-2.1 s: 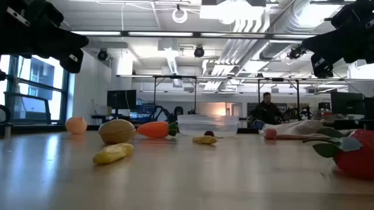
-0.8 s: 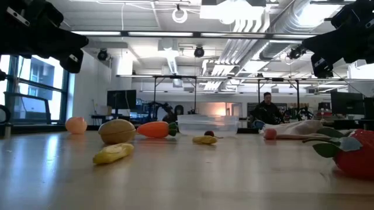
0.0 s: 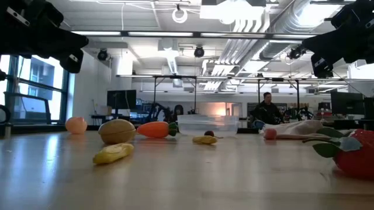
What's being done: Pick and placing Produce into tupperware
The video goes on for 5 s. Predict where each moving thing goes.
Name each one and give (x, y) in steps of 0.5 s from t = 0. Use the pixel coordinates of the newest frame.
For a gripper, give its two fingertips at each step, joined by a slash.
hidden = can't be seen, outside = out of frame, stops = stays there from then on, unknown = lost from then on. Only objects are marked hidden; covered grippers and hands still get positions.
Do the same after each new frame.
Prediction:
robot's left gripper: (88, 41)/(88, 41) (88, 41)/(88, 41) (88, 41)/(88, 41) (88, 41)/(88, 41) (88, 41)/(88, 41) (88, 41)/(88, 41) (88, 41)/(88, 41) (90, 25)/(90, 25) (86, 2)/(86, 2) (88, 6)/(88, 6) (89, 10)/(89, 10)
robot's right gripper: (304, 45)/(304, 45) (304, 45)/(304, 45) (304, 45)/(304, 45) (304, 45)/(304, 45) (304, 45)/(304, 45) (304, 45)/(304, 45) (304, 45)/(304, 45) (301, 41)/(301, 41) (295, 7)/(295, 7) (247, 49)/(247, 49) (205, 101)/(205, 101)

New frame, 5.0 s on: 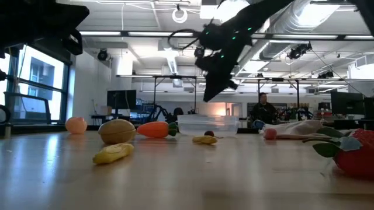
orange toy carrot: (157, 130) (157, 130) (156, 130) (156, 130) (155, 130) (155, 130) (157, 130) (160, 130) (164, 130) (167, 130) (167, 130)
dark toy cherry: (209, 135) (209, 135) (214, 136) (220, 137) stops
robot's left gripper: (89, 11)/(89, 11) (90, 20)/(90, 19) (90, 20)/(90, 20) (90, 20)/(90, 20) (91, 21)/(91, 21) stops
robot's right gripper: (204, 104)/(204, 104) (205, 125)/(205, 125) (201, 125)/(201, 125) (203, 126)/(203, 126) (201, 124)/(201, 124) (200, 128)/(200, 128) (197, 124)/(197, 124) (211, 62)/(211, 62) (263, 46)/(263, 46) (271, 21)/(271, 21) (276, 30)/(276, 30)

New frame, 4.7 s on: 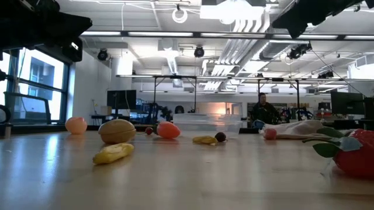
robot's left gripper: (92, 22)/(92, 22) (92, 23)/(92, 23) (100, 41)/(100, 41) (104, 36)/(104, 36) (109, 57)/(109, 57) (96, 66)/(96, 66) (92, 79)/(92, 79) (74, 98)/(74, 98) (83, 112)/(83, 112) (83, 113)/(89, 112) (68, 112)/(86, 113)

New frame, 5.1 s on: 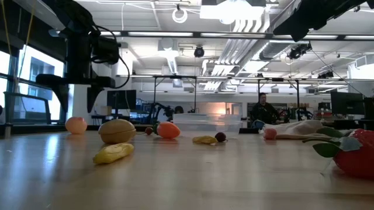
toy peach: (76, 125) (76, 125) (76, 125) (76, 125) (76, 125) (77, 125) (77, 125) (78, 125) (78, 125) (76, 125) (106, 92)
robot's left gripper: (67, 112)/(88, 113) (62, 122)/(90, 122) (60, 128)/(87, 130) (63, 130)/(89, 132) (63, 130)/(89, 132) (68, 134)/(86, 135) (68, 134)/(85, 135) (68, 134)/(85, 135) (68, 134)/(84, 135) (69, 132)/(85, 133) (101, 104)/(114, 100)

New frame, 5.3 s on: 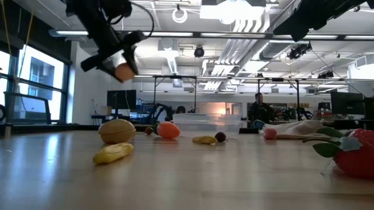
toy peach: (124, 72) (163, 60) (194, 76) (199, 101) (198, 112) (198, 115) (198, 121) (198, 123) stops
robot's left gripper: (125, 82)/(137, 76) (163, 67)/(175, 61) (192, 88)/(205, 85) (196, 110)/(210, 108) (194, 121)/(208, 120) (195, 123)/(208, 122) (195, 130)/(209, 129) (193, 129)/(210, 129) (196, 101)/(211, 99) (170, 87)/(181, 89) (146, 86)/(157, 87)

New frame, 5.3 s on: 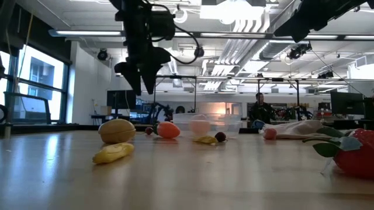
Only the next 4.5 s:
toy peach: (199, 125) (199, 125) (199, 125) (199, 125) (199, 125) (199, 125) (199, 125) (199, 125) (198, 125) (178, 125)
clear plastic tupperware: (207, 125) (207, 125) (207, 125) (207, 125) (207, 125) (207, 125) (207, 125) (207, 125) (205, 125) (186, 125)
orange toy carrot: (167, 130) (167, 130) (167, 130) (167, 130) (167, 130) (167, 130) (167, 130) (167, 130) (167, 130) (141, 130)
robot's left gripper: (140, 96)/(150, 94) (144, 106)/(154, 106) (146, 110)/(153, 111) (147, 111)/(156, 111) (154, 95)/(163, 93) (167, 93)/(175, 92) (168, 100)/(182, 100) (180, 109)/(195, 107) (184, 112)/(200, 111) (169, 113)/(185, 112)

